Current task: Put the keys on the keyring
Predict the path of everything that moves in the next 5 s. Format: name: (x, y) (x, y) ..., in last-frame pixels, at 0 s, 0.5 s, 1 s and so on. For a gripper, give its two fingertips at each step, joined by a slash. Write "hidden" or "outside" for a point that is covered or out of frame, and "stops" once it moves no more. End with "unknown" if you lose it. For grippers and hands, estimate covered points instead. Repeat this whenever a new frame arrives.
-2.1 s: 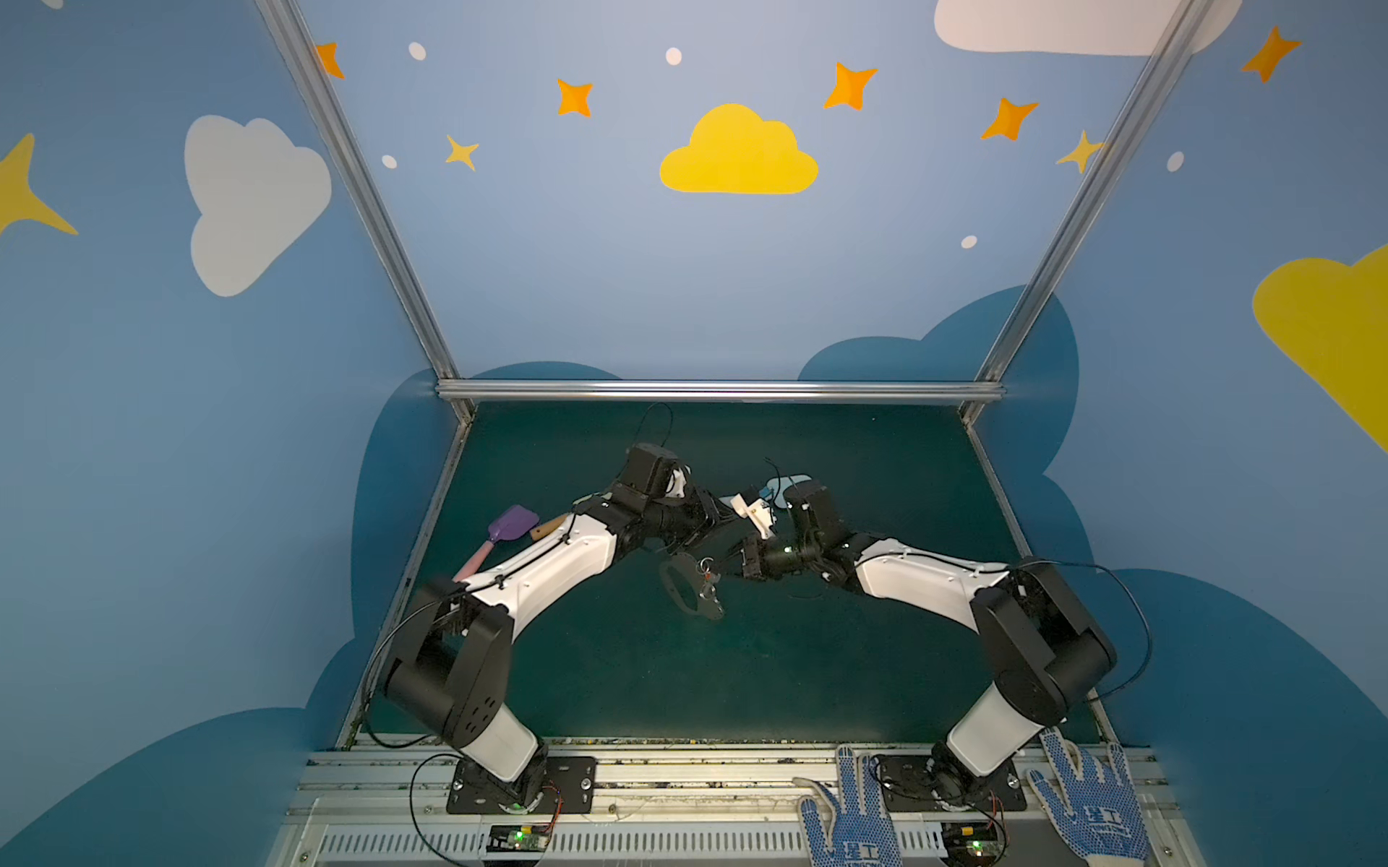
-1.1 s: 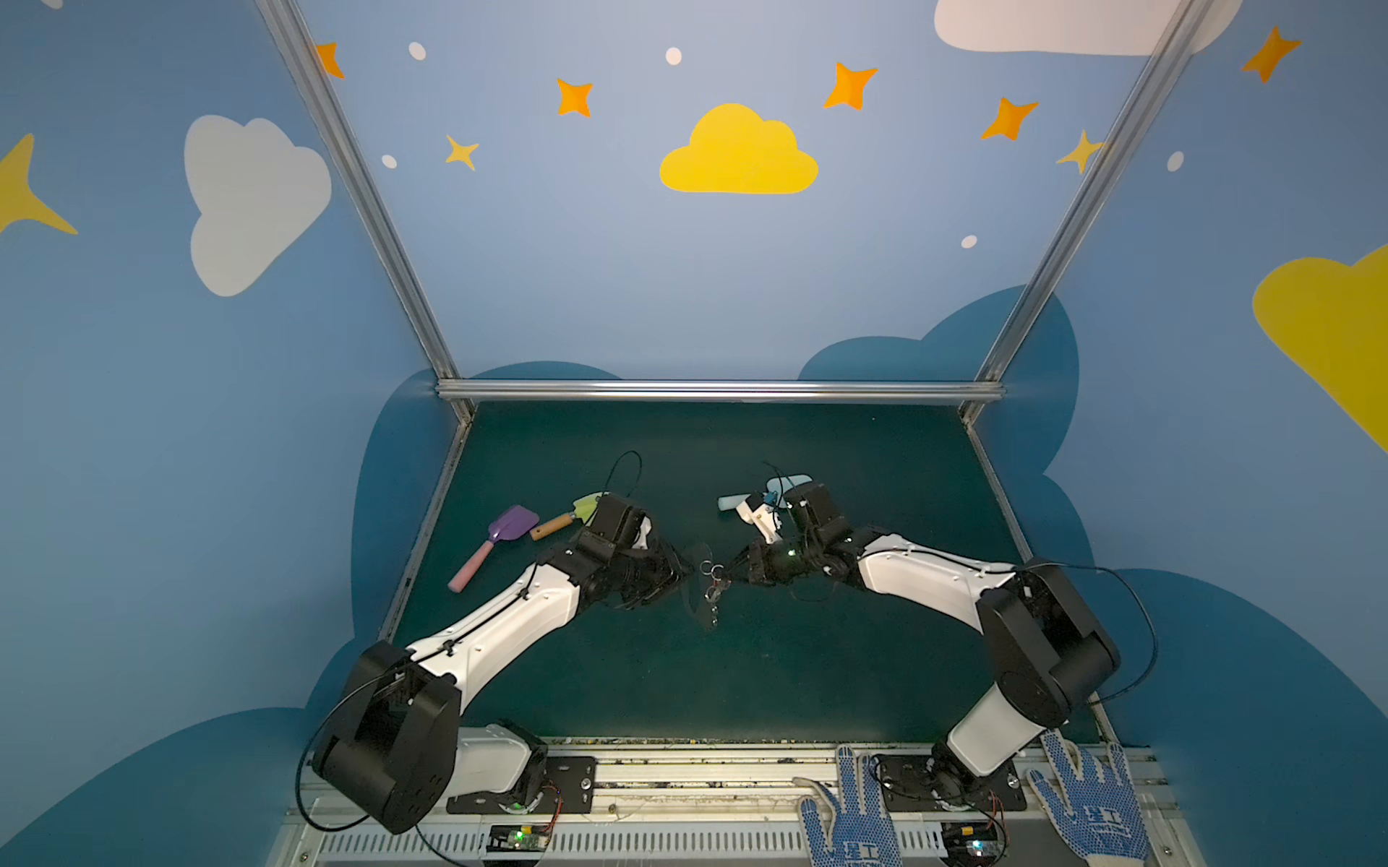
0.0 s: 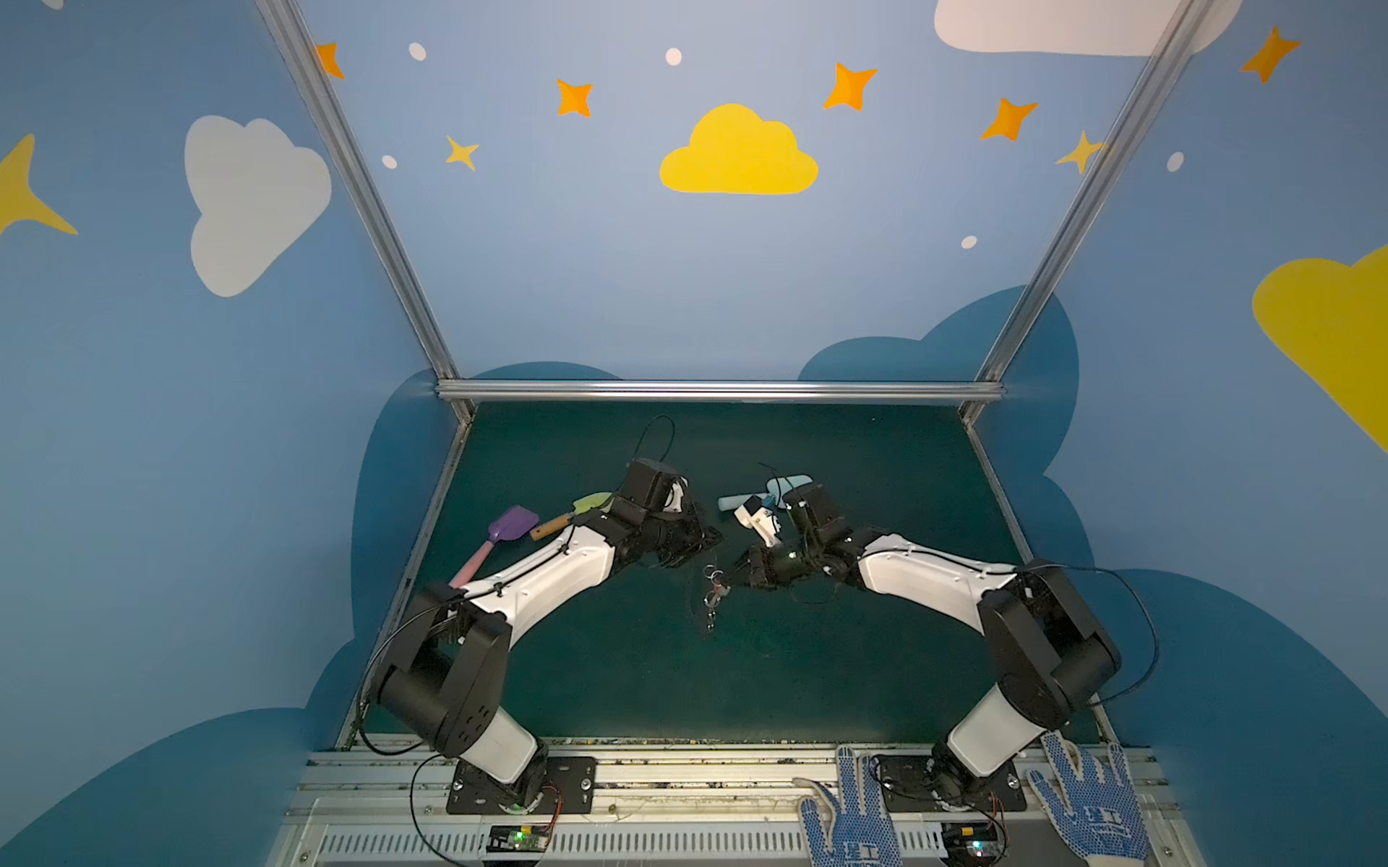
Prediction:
metal keyring holder plate with rings: (709, 594) (709, 594) (709, 594) (707, 590) (703, 585) (700, 579) (696, 571) (691, 563) stops
key with red tag: (722, 581) (720, 583) (719, 585) (717, 583) (714, 579) (712, 576) (709, 568) (706, 557) stops
left gripper: (720, 533)/(711, 546) (715, 545)/(707, 557) (709, 557)/(702, 568) (711, 558)/(703, 569) (716, 552)/(707, 563) (722, 546)/(712, 557) (713, 538)/(704, 551) (695, 527)/(689, 544) (693, 524)/(689, 542) (702, 527)/(698, 542) (710, 529)/(706, 542)
right gripper: (724, 570)/(726, 577) (724, 571)/(726, 577) (724, 572)/(726, 578) (724, 571)/(726, 577) (722, 569)/(724, 575) (721, 567)/(723, 573) (717, 559)/(720, 566) (713, 547)/(715, 555) stops

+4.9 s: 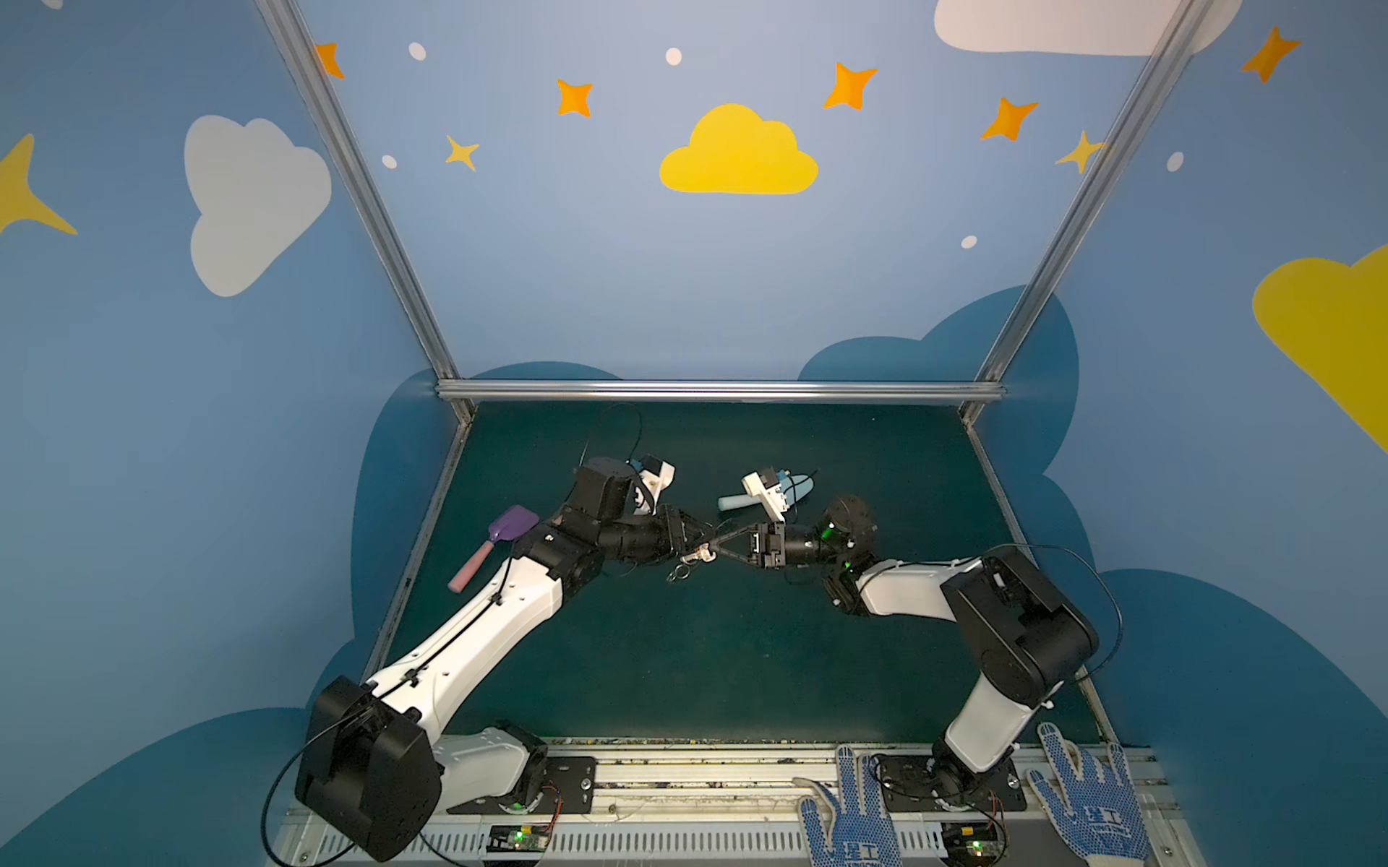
metal keyring holder plate with rings: (685, 555) (685, 555) (685, 553) (685, 553) (684, 552) (682, 552) (680, 551) (685, 553) (713, 567) (729, 579) (731, 580)
left gripper: (709, 529)/(705, 542) (713, 529)/(708, 540) (714, 529)/(709, 540) (715, 529)/(710, 540) (717, 529)/(712, 540) (718, 530)/(714, 540) (719, 531)/(715, 540) (721, 534)/(717, 542) (723, 547)/(719, 553) stops
right gripper: (714, 540)/(714, 548) (715, 538)/(715, 547) (719, 536)/(719, 545) (720, 535)/(720, 544) (721, 535)/(721, 543) (722, 533)/(722, 542) (724, 532)/(724, 540) (726, 533)/(726, 541) (734, 545)/(734, 551) stops

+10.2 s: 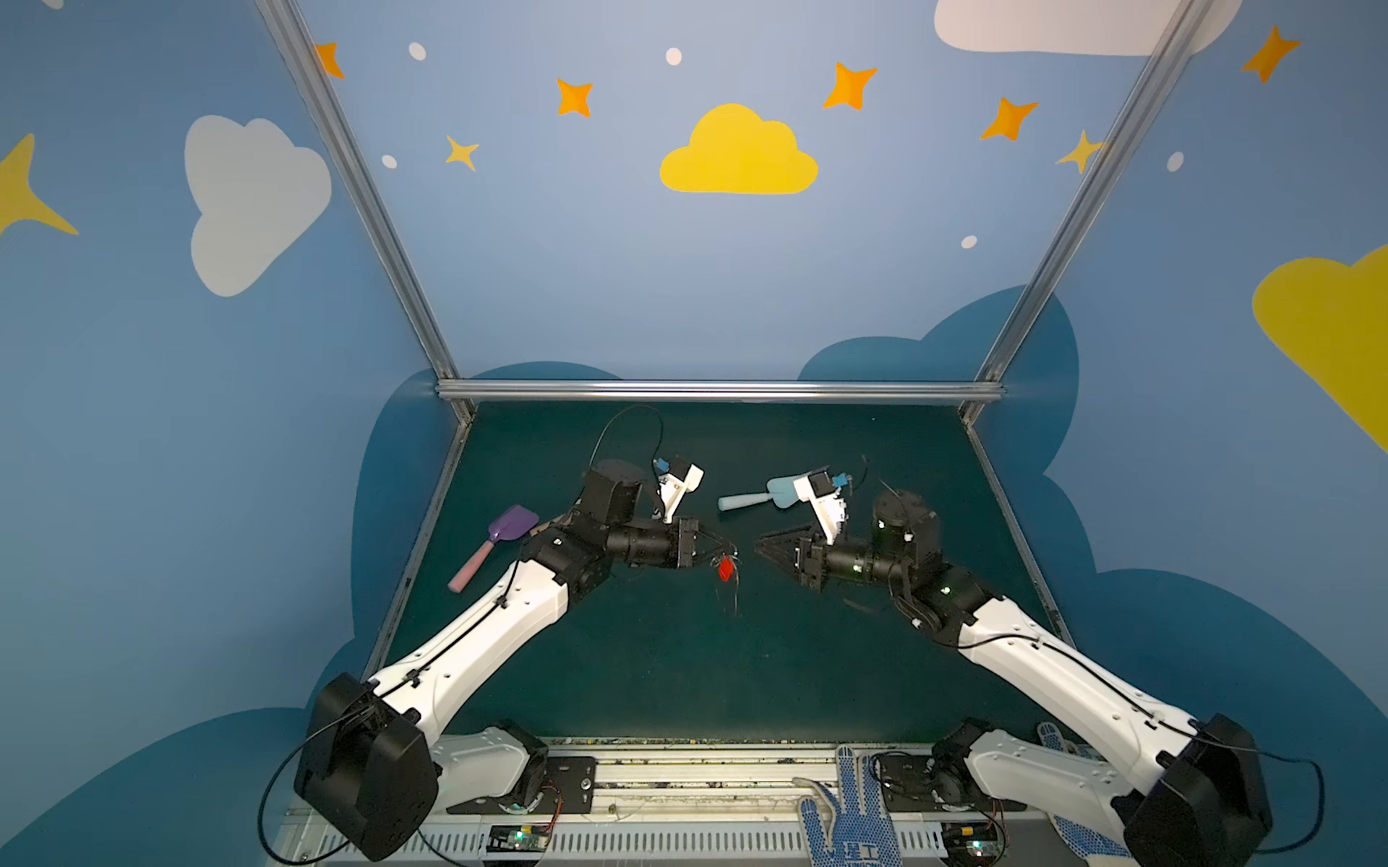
key with red tag: (726, 566) (730, 564) (730, 564) (729, 564) (732, 558) (741, 551) (748, 549) (752, 541) stops

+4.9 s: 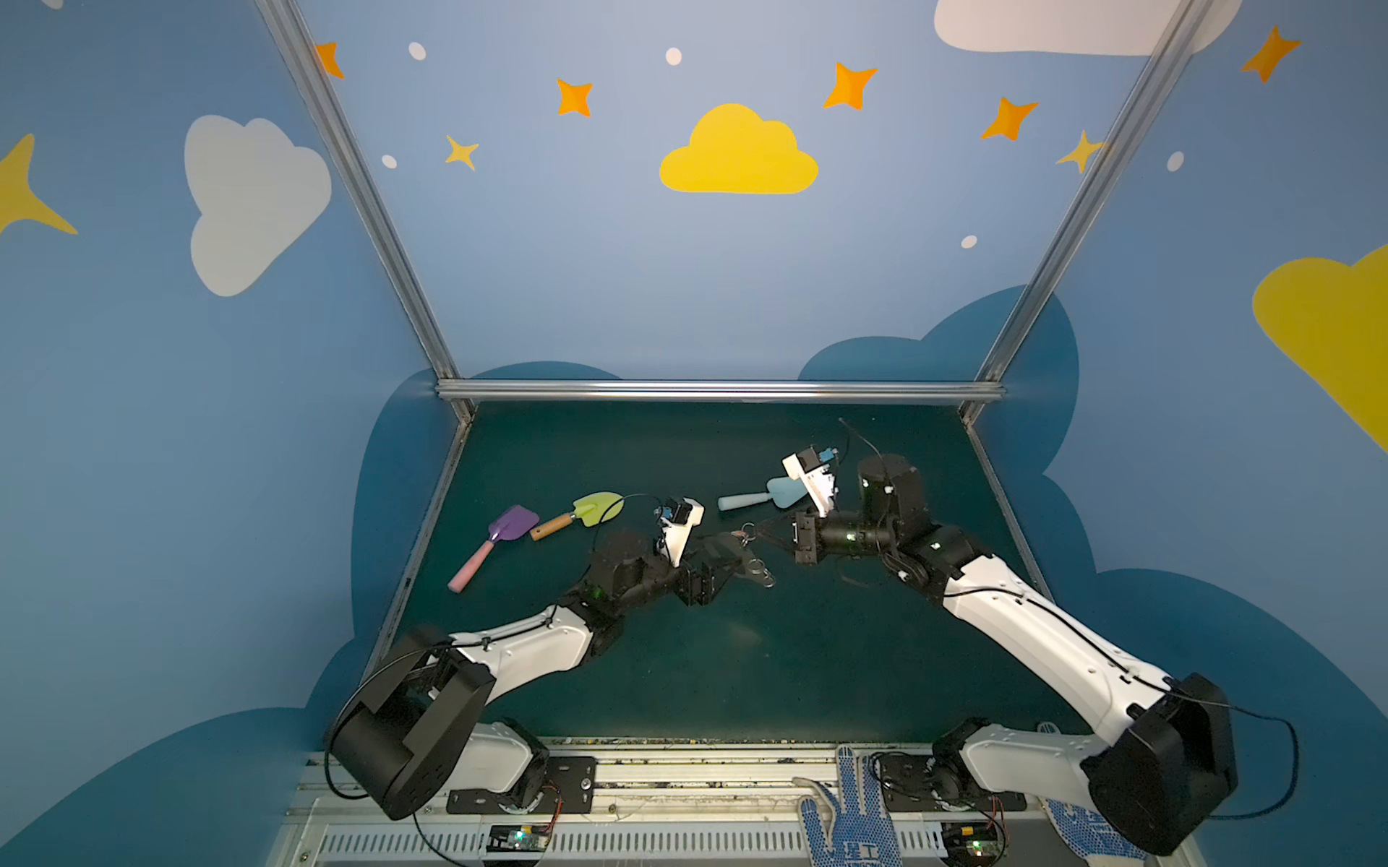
key with red tag: (748, 533) (750, 526) (764, 538) (737, 553) (745, 563) (753, 566) (754, 563) (756, 557) (759, 548) (767, 537) (755, 541)
right gripper: (759, 529)/(759, 535) (764, 520)/(764, 527) (775, 524)/(777, 534) (775, 533)/(777, 544) (766, 545)/(768, 554) (748, 559)/(748, 568) (749, 553)/(749, 562) (749, 547)/(749, 555) (753, 538)/(753, 549) (764, 528)/(766, 544) (782, 535)/(785, 553)

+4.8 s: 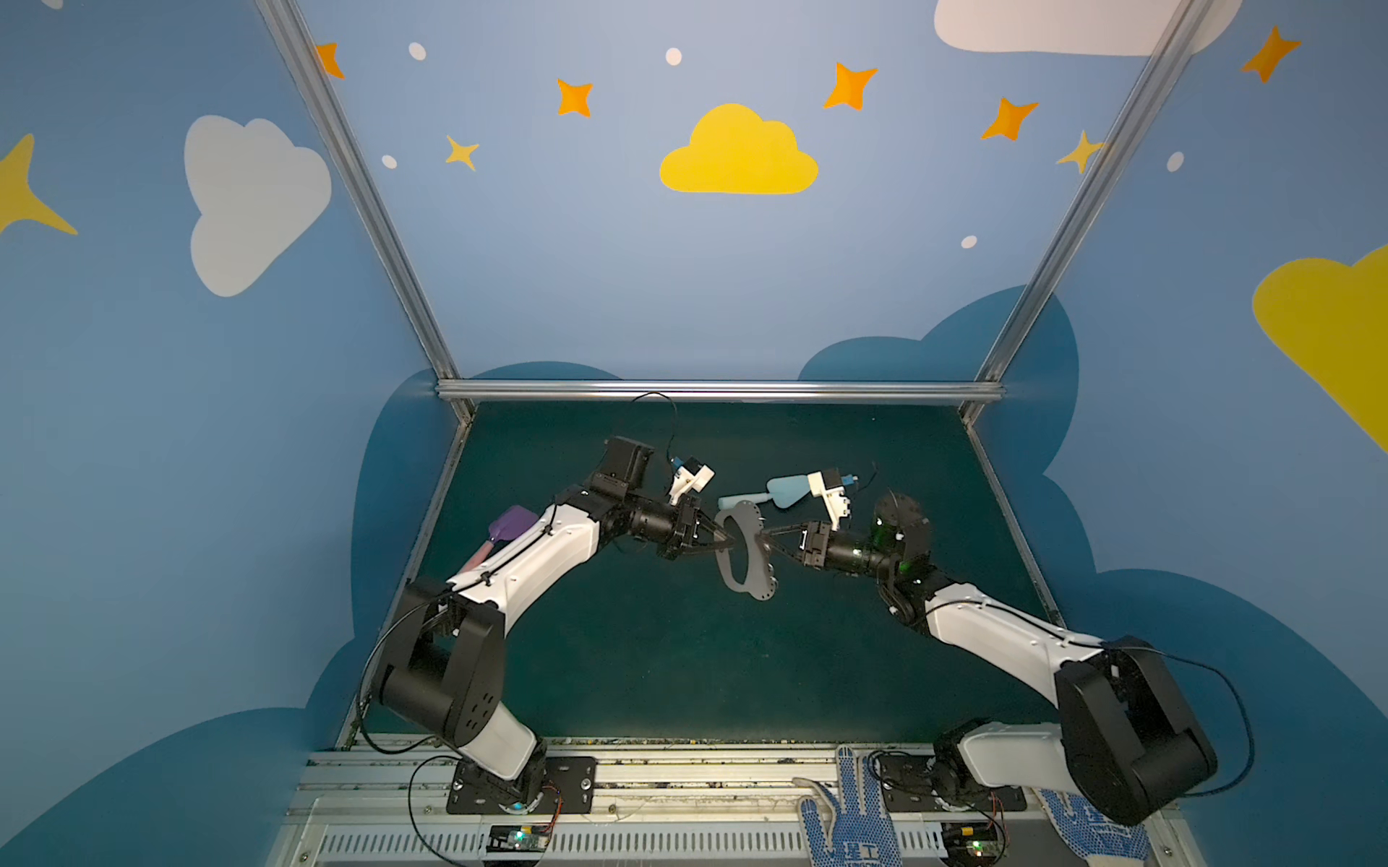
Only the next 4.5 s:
metal keyring holder plate with rings: (746, 551) (724, 561) (767, 558) (746, 578) (725, 586) stops
key with red tag: (768, 538) (737, 547) (785, 557) (769, 566) (747, 566) stops
left gripper: (729, 540)/(726, 546) (716, 547)/(712, 553) (759, 541)/(754, 548) (735, 561)/(731, 567) (710, 573)/(704, 580) (692, 574)/(680, 584) (661, 550)/(649, 563) (612, 534)/(612, 555) (592, 536)/(593, 563) (583, 538)/(583, 568)
right gripper: (766, 529)/(768, 546) (807, 545)/(811, 562) (835, 555)/(841, 573) (843, 554)/(849, 573) (839, 554)/(846, 572) (829, 551)/(835, 568) (835, 541)/(836, 561) (863, 528)/(857, 554) (879, 532)/(875, 558) (887, 535)/(885, 561)

